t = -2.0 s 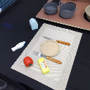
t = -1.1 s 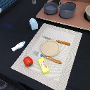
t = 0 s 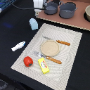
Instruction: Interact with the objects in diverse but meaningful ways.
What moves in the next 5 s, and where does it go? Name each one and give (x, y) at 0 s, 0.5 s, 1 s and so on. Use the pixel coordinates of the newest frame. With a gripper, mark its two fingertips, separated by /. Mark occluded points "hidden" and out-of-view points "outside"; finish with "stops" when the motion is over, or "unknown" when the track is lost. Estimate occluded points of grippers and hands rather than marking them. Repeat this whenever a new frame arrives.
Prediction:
light blue milk carton: (34, 24) (34, 24) (34, 24) (34, 24) (35, 24) (37, 24) (42, 23) (46, 24) (51, 26) (53, 27) (53, 28)
robot gripper: (37, 16)/(33, 8) (38, 20)/(34, 12) (39, 25)/(34, 17) (38, 25)/(34, 18) (38, 25)/(35, 20) (40, 25)/(37, 20) (45, 25)/(41, 20) (50, 26)/(46, 21) (54, 27)/(50, 22) (56, 28)/(51, 23) (57, 28)/(51, 21)

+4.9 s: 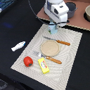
white toy fish: (19, 46) (19, 46) (19, 46) (19, 46) (19, 46) (19, 46) (19, 46) (19, 46) (21, 45) (24, 42) (31, 43)
robot gripper: (57, 29)/(51, 22) (57, 24)/(51, 16) (47, 30)/(42, 21) (36, 36)/(33, 27) (26, 42)/(25, 33) (23, 46)/(21, 37) (21, 50)/(19, 40) (19, 49)/(18, 44) (22, 47)/(20, 43) (25, 44)/(24, 40) (32, 45)/(30, 41)

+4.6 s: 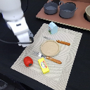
white toy fish: (25, 42) (33, 43) (41, 45) (47, 47) (51, 48) (52, 47) stops
robot gripper: (26, 44)/(24, 40) (34, 45)/(32, 41) (41, 47)/(39, 43) (48, 49)/(46, 45) (53, 50)/(50, 45) (53, 52)/(48, 43) (45, 53)/(43, 45) (37, 55)/(38, 46) (28, 58)/(32, 49) (24, 60)/(32, 52) (24, 62)/(32, 54)

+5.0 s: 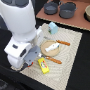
red toy tomato: (28, 61) (28, 61) (28, 61) (28, 61) (28, 61) (28, 61) (29, 61) (35, 53) (36, 49) (33, 44) (36, 41)
robot gripper: (24, 62)/(32, 54) (23, 62)/(33, 56) (23, 63)/(33, 57) (23, 64)/(34, 59) (23, 64)/(34, 59) (24, 64)/(34, 59) (25, 63)/(33, 59) (31, 56)/(38, 51) (32, 52)/(39, 46) (30, 47)/(36, 41) (33, 43)/(39, 38)

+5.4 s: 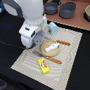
yellow butter box: (44, 66) (44, 66) (44, 66) (44, 66) (44, 66) (44, 66) (44, 66) (44, 66) (40, 67) (37, 66) (31, 65)
robot gripper: (34, 43)/(40, 37) (34, 44)/(40, 36) (36, 39)/(42, 30) (38, 41)/(46, 33) (38, 48)/(49, 42) (38, 56)/(50, 52) (38, 63)/(49, 59) (37, 68)/(49, 65) (36, 68)/(44, 66) (34, 67)/(40, 65) (28, 66)/(34, 63)

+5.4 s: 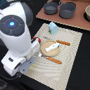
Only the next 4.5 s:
white toy fish: (52, 47) (52, 47) (52, 47) (52, 47) (52, 47) (52, 47) (52, 47) (52, 47) (52, 47) (54, 46)
yellow butter box: (26, 63) hidden hidden hidden (22, 62) stops
robot gripper: (24, 65)/(29, 60) (21, 66)/(28, 58) (25, 64)/(31, 54) (37, 58)/(39, 49) (49, 53)/(47, 44) (56, 51)/(50, 40) (56, 52)/(49, 42) (54, 54)/(48, 44) (53, 52)/(49, 46) (54, 50)/(51, 46)

